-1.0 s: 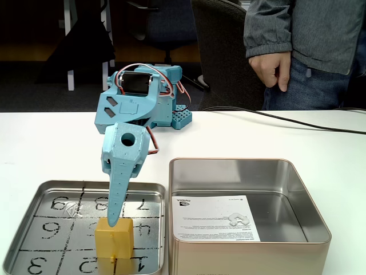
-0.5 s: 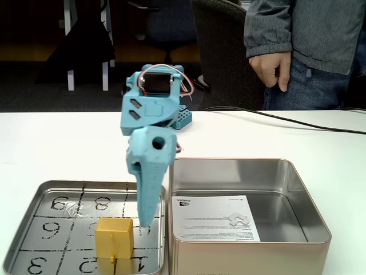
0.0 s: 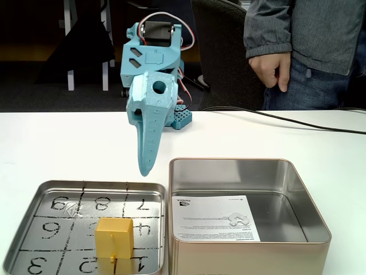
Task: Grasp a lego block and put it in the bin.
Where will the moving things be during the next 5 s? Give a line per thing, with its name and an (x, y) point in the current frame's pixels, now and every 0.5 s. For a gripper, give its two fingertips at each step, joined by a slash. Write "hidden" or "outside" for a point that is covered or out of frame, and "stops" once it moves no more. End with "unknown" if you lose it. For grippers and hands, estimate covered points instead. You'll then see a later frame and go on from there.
yellow lego block: (114, 238) (114, 238) (114, 238) (114, 237) (115, 233) (105, 206) (152, 175) (191, 189) (216, 204) (223, 212) (221, 222)
light blue robot gripper: (145, 175)/(143, 172) (120, 205)/(123, 195) (117, 224)/(120, 210) (113, 244)/(117, 226) (112, 243)/(115, 226) (101, 216)/(105, 202) (151, 183)/(150, 172) (193, 198)/(185, 185) (219, 213)/(208, 200) (227, 220)/(213, 206) (225, 211)/(207, 202)

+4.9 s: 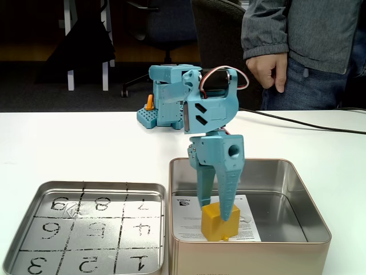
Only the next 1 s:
light blue robot gripper: (225, 220)/(205, 207) (225, 175)/(215, 182) (148, 214)/(146, 212)

